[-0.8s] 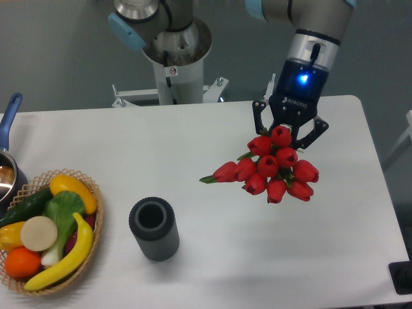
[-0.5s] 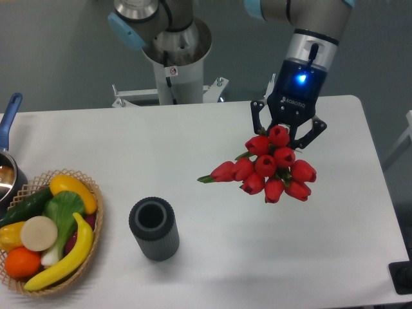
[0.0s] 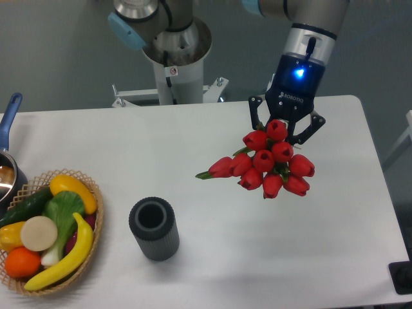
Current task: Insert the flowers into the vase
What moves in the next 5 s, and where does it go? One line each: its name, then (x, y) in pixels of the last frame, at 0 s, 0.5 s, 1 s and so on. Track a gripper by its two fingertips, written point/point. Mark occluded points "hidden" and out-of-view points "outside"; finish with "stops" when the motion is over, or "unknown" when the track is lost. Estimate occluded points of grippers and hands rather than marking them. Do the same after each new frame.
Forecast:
red tulip bouquet: (267, 162) (253, 158) (239, 155) (183, 150) (152, 142) (120, 135) (120, 153) (122, 170) (128, 183) (133, 193) (137, 201)
gripper: (279, 161)/(261, 155) (287, 160)/(268, 155) (259, 163)/(240, 155) (195, 168)/(178, 155) (151, 150)/(137, 134) (136, 166)/(124, 150) (134, 179)/(122, 162) (134, 191)/(123, 174) (139, 202)/(128, 185) (142, 207)/(132, 191) (144, 212)/(133, 196)

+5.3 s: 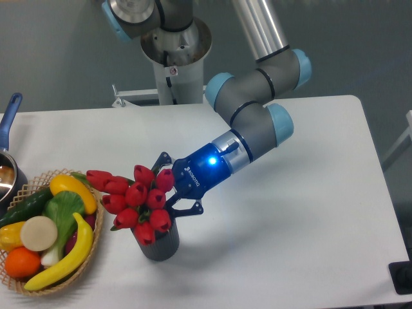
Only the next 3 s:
red tulip bouquet: (138, 205) (137, 208) (135, 210) (138, 207) (139, 201) (137, 195) (136, 194)
gripper: (146, 218)/(137, 203) (145, 219)/(136, 204) (143, 222)/(134, 206) (145, 223)/(133, 204) (152, 226)/(133, 195) (164, 218)/(140, 183) (178, 209)/(152, 178)

